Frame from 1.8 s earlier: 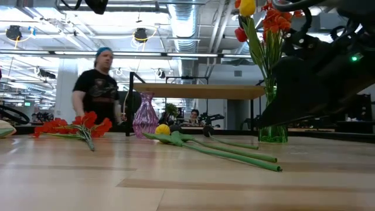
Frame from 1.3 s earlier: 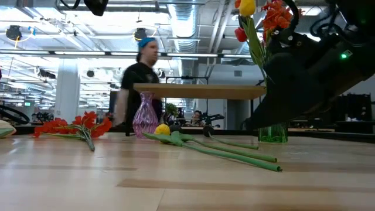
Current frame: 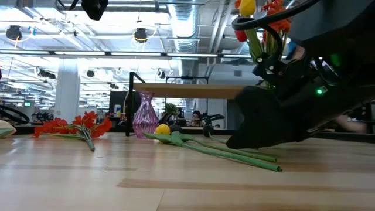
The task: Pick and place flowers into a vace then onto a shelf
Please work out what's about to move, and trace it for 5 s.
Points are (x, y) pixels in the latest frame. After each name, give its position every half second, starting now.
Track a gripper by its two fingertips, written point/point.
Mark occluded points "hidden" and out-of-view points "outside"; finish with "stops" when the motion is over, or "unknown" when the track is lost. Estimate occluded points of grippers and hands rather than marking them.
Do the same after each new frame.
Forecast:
short black tulip: (226, 140) (226, 140) (223, 140) (218, 140) (215, 117) (210, 60) hidden hidden hidden hidden hidden
robot's right gripper: (232, 158)/(248, 153) (236, 159)/(252, 155) (245, 156)/(250, 156) (254, 157)/(254, 157) (266, 131)/(266, 131) (258, 54)/(258, 54) outside stops

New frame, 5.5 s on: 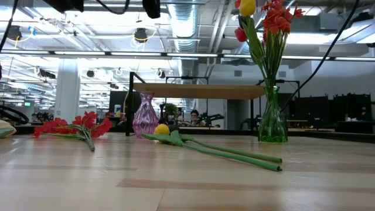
short black tulip: hidden hidden (129, 28) (135, 37) (140, 40) (141, 32) (137, 32) (135, 35) (137, 44) (139, 48) (138, 49)
robot's left gripper: outside outside (134, 15)/(134, 15) (143, 31)/(143, 30) (145, 29)/(145, 29) (144, 18)/(144, 18) (136, 22)/(136, 22) (140, 28)/(140, 28) (144, 36)/(144, 36) (141, 40)/(143, 37) (139, 43)/(141, 37)
robot's right gripper: outside outside/(239, 4) (215, 10)/(232, 18) (215, 9)/(233, 17) (215, 8)/(233, 17) (215, 8)/(233, 17) (214, 11)/(232, 19) stops

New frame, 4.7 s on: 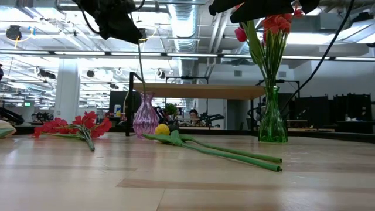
short black tulip: (139, 49) (137, 49) (136, 49) (138, 53) (143, 63) (148, 73) (151, 77) stops
robot's left gripper: (139, 43)/(141, 38) (137, 44)/(137, 39) (132, 38)/(129, 32) (137, 53)/(134, 49) (135, 59)/(131, 55) (131, 43)/(127, 36) outside outside outside outside outside
robot's right gripper: (213, 13)/(231, 21) (214, 13)/(231, 21) (213, 13)/(231, 21) (213, 14)/(231, 21) (213, 14)/(231, 21) (213, 32)/(229, 39) (215, 69)/(231, 72) (198, 122)/(217, 118) (191, 129)/(210, 123) (188, 135)/(205, 130) (187, 143)/(204, 138)

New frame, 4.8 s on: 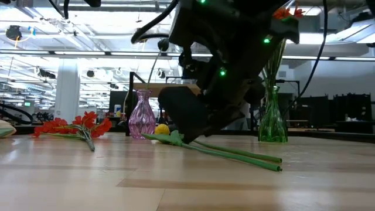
long black tulip with leaf: (219, 147) (219, 147) (225, 145) (229, 145) (239, 141) (246, 123) hidden (304, 4) (278, 8) (261, 9) (250, 10)
robot's right gripper: (188, 140)/(205, 135) (187, 144)/(204, 140) (194, 146)/(199, 145) (202, 147)/(203, 147) (214, 143)/(214, 142) (210, 107)/(210, 107) (203, 10)/(203, 10) outside outside outside outside

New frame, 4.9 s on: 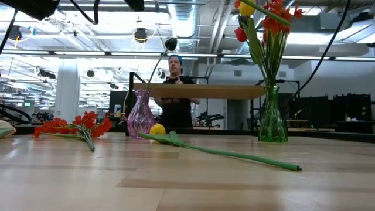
long black tulip with leaf: (261, 9) (208, 16) (155, 23) (125, 21) (116, 22) (118, 23) (121, 36) (124, 44) (128, 51) (129, 55) (128, 57)
robot's left gripper: outside outside outside outside outside (118, 6)/(118, 6) (122, 21)/(122, 21) (128, 26)/(128, 25) (128, 27)/(129, 22) (122, 23)/(122, 14) (111, 16)/(109, 6)
robot's right gripper: outside outside outside outside outside outside outside outside outside outside outside/(191, 0)

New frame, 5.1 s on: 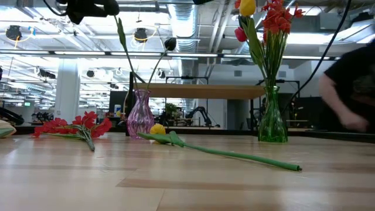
long black tulip with leaf: (128, 58) (128, 58) (128, 58) (128, 58) (128, 58) (128, 58) (127, 58) (127, 61) (127, 64) stops
yellow tulip with leaves: (206, 149) (206, 149) (206, 149) (206, 149) (206, 148) (206, 147) (205, 145) (206, 145) (206, 146) (207, 128) (208, 89)
robot's left gripper: (107, 16)/(105, 5) (98, 5)/outside (97, 4)/outside (95, 10)/outside (94, 11)/outside (94, 11)/outside (94, 11)/outside (92, 14)/(88, 0) (92, 14)/(88, 1) (92, 14)/(88, 1) (96, 2)/outside
robot's right gripper: outside/(194, 4) (188, 34)/(205, 43) (184, 80)/(201, 86) (170, 126)/(187, 126) (165, 146)/(182, 144) (166, 148)/(183, 146) (177, 152)/(181, 152) (178, 152)/(180, 152) (180, 152)/(180, 152) (183, 148)/(183, 148) (175, 91)/(175, 91)

